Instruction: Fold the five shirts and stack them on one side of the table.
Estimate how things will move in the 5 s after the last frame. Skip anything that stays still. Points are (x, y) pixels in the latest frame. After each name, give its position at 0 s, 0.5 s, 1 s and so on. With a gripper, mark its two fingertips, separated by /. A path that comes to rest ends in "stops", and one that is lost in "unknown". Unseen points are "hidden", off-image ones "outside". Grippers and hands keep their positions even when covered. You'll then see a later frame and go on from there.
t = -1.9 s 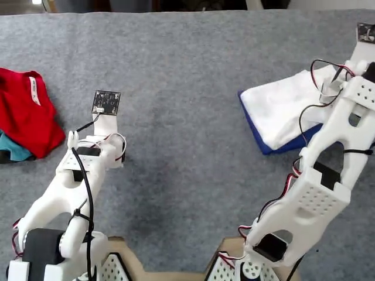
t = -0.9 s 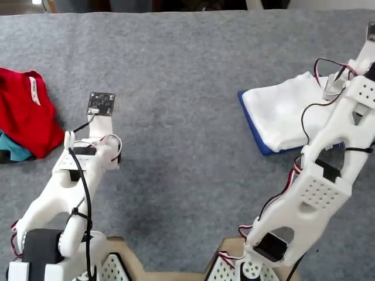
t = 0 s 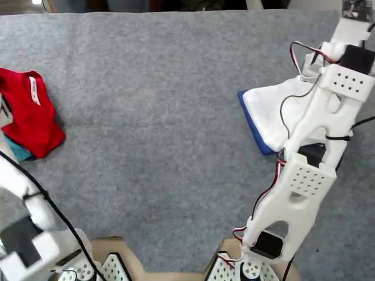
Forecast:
red printed T-shirt: (26, 112) (27, 113) (35, 110) (118, 125) (162, 153) (167, 157) (170, 157) (180, 156) stops
left gripper: (2, 118)/(14, 109) (7, 104)/(13, 99) (35, 89)/(38, 88) (129, 129)/(132, 131) (134, 177)/(143, 191) (79, 177)/(88, 181) (52, 177)/(61, 177) (53, 177)/(63, 176) (74, 154)/(85, 154) (98, 128)/(110, 128) (120, 104)/(133, 105)
right gripper: (319, 81)/(305, 76) (310, 81)/(296, 76) (305, 81)/(291, 77) (305, 81)/(291, 77) (300, 81)/(286, 78) (227, 95)/(214, 98) (177, 123)/(166, 127) (199, 129)/(195, 130) (211, 134)/(205, 135) (222, 138)/(213, 141) (231, 143)/(220, 146)

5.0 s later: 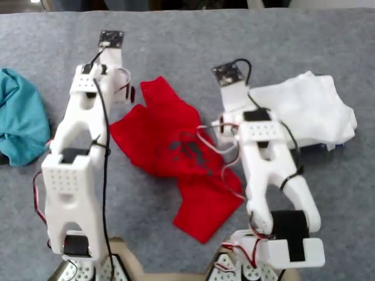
red printed T-shirt: (179, 158) (179, 158) (179, 158) (179, 158) (178, 156) (173, 151) (154, 160) (116, 179) (98, 188) stops
left gripper: (120, 104)/(133, 105) (124, 104)/(137, 110) (130, 111)/(140, 117) (132, 111)/(140, 115) (129, 107)/(132, 109) (85, 95)/(88, 95) (35, 124)/(38, 122) outside outside outside outside
right gripper: (231, 143)/(220, 146) (231, 143)/(220, 146) (229, 144)/(217, 147) (229, 144)/(217, 147) (229, 143)/(217, 146) (229, 138)/(217, 141) (211, 140)/(200, 145) (185, 144)/(174, 151) (164, 148)/(154, 155) (144, 154)/(136, 161) (136, 156)/(128, 163)

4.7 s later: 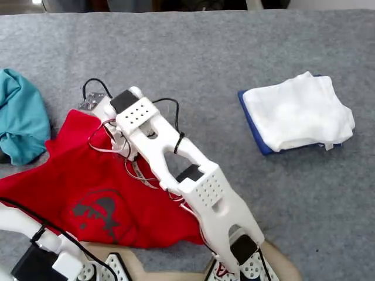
red printed T-shirt: (98, 188) (99, 188) (99, 188) (106, 186) (134, 179) (152, 179) (151, 181) stops
left gripper: outside outside (4, 175)/(6, 173) (6, 174)/(8, 172) (25, 165)/(28, 164) (60, 152)/(64, 151) (58, 151)/(61, 150) stops
right gripper: (137, 156)/(129, 163) (136, 156)/(128, 163) (135, 156)/(127, 163) (141, 154)/(138, 157) (181, 142)/(177, 144) (229, 170)/(224, 171) (223, 154)/(215, 156) (217, 138)/(205, 141) (198, 125)/(187, 129) (197, 123)/(186, 126) (197, 128)/(187, 132)

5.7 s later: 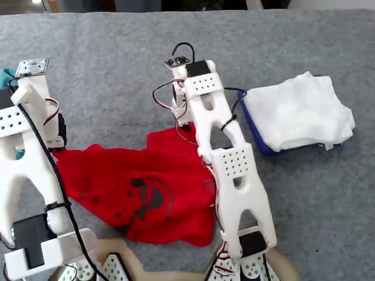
red printed T-shirt: (151, 183) (151, 182) (151, 181) (157, 173) (163, 168) stops
left gripper: (55, 150)/(59, 150) (55, 150)/(59, 149) (55, 149)/(59, 148) (66, 125)/(76, 120) (74, 105)/(88, 102) (79, 100)/(92, 101) (86, 102)/(98, 105) (92, 106)/(104, 110) (89, 100)/(100, 104) (92, 103)/(102, 108) (94, 104)/(101, 107)
right gripper: (190, 129)/(186, 131) (192, 129)/(188, 130) (194, 128)/(190, 129) (221, 114)/(218, 115) (240, 108)/(237, 109) stops

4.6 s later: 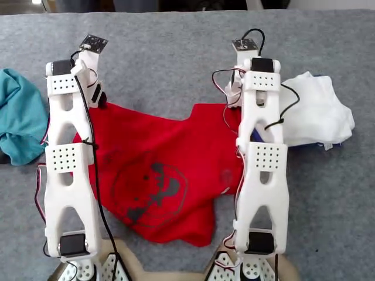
red printed T-shirt: (164, 167) (163, 166) (160, 161) (155, 124) (163, 86) (185, 135) (154, 126) (148, 110) (147, 105) (158, 97) (181, 117)
left gripper: (93, 105)/(103, 109) (95, 104)/(101, 106) (92, 99)/(95, 100) (61, 56)/(64, 56) (11, 29)/(11, 28) (0, 111)/(0, 109) (20, 81)/(23, 80) (39, 43)/(43, 43) (39, 37)/(44, 36) (19, 54)/(21, 53) (0, 110)/(0, 108)
right gripper: (239, 108)/(236, 109) (239, 107)/(236, 108) (236, 94)/(232, 95) (244, 36)/(240, 37) (297, 5)/(291, 5) (351, 18)/(343, 19) (254, 5)/(248, 5) (217, 0)/(213, 0) (217, 0)/(213, 0) (262, 0)/(256, 0) (326, 12)/(319, 12)

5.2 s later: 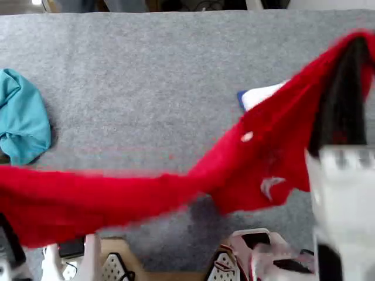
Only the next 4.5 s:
red printed T-shirt: (202, 170) (155, 126) (151, 107) (156, 126) (159, 142) (158, 145) stops
left gripper: (0, 187)/(0, 185) (25, 61)/(30, 61) (55, 36)/(59, 36) (66, 82)/(69, 82) (73, 124)/(76, 124) (69, 146)/(72, 146) (71, 154)/(75, 155) stops
right gripper: (367, 37)/(359, 37) (240, 0)/(234, 0) (213, 0)/(208, 0) (217, 40)/(213, 41) (222, 78)/(218, 80) (230, 110)/(227, 112) (239, 146)/(235, 148) (235, 148)/(227, 151) (230, 144)/(219, 148) (225, 135)/(214, 139)

